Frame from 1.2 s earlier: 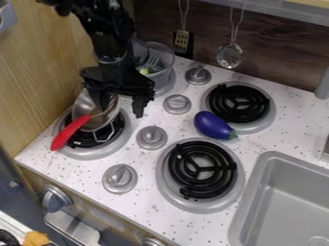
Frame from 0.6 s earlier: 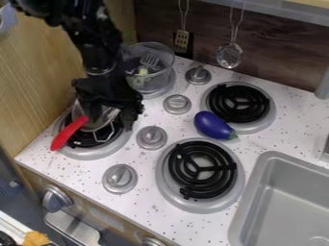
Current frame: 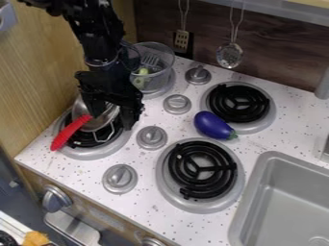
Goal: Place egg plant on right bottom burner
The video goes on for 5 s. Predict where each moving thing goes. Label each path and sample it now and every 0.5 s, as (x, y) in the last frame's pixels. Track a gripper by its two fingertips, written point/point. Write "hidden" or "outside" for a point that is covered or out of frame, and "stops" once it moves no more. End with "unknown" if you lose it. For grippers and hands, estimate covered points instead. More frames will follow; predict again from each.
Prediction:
purple toy eggplant: (214, 126) (214, 126) (214, 126) (214, 126) (214, 126) (211, 126) (210, 124) (211, 125) (211, 126) (209, 126) (205, 126)
black robot gripper: (97, 117)/(127, 130) (130, 125)/(167, 127) (170, 126)/(201, 122) (202, 128)/(227, 118) (201, 136)/(219, 118) (205, 134)/(217, 117) (201, 133)/(214, 116) (193, 135)/(210, 116) (191, 137)/(208, 118) (190, 137)/(206, 118) (187, 136)/(203, 117)

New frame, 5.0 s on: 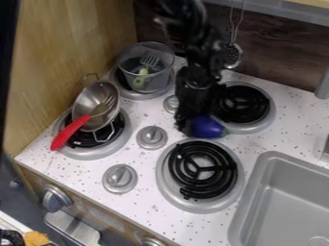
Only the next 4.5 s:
purple toy eggplant: (205, 126) (189, 122) (178, 118) (173, 135) (194, 161) (204, 169) (204, 166) stops
black robot gripper: (187, 136)/(203, 117) (170, 133)/(188, 114) (156, 128)/(177, 110) (150, 143)/(178, 127) (170, 166)/(202, 153) (181, 174)/(214, 161) (180, 173)/(216, 160) (182, 168)/(219, 155) (172, 151)/(211, 140) (153, 133)/(191, 130)

